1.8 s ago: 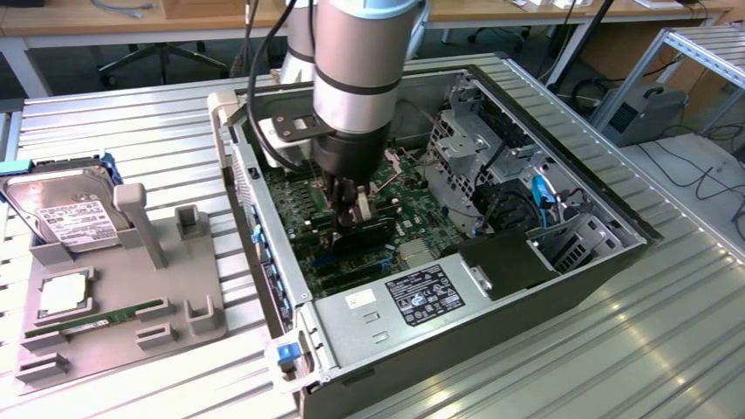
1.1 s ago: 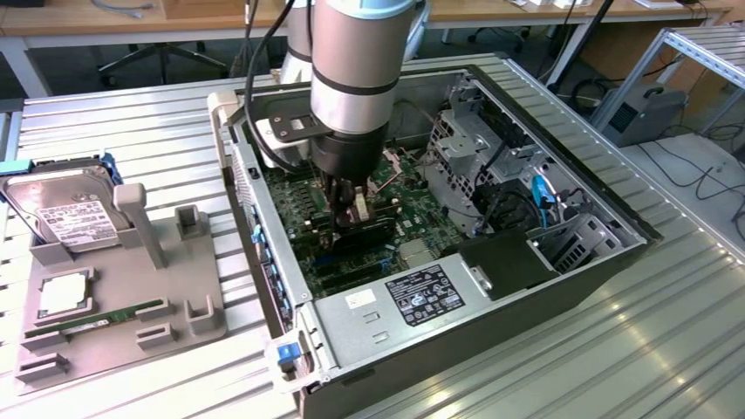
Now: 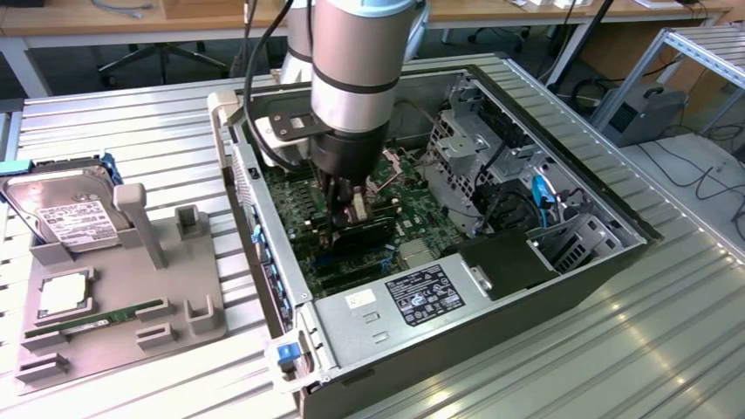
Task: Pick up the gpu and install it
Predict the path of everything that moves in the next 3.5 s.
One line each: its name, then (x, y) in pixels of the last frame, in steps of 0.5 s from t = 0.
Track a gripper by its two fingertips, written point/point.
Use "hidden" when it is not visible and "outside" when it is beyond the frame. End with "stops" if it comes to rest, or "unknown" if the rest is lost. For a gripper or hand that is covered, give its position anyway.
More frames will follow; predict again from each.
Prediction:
gripper: (336, 226)/(336, 227) (339, 223)/(339, 224) (347, 220)/(347, 220) (358, 216)/(359, 217) (370, 213)/(371, 214) (378, 211)/(379, 212) (384, 210)/(384, 210) (386, 209)/(386, 210)

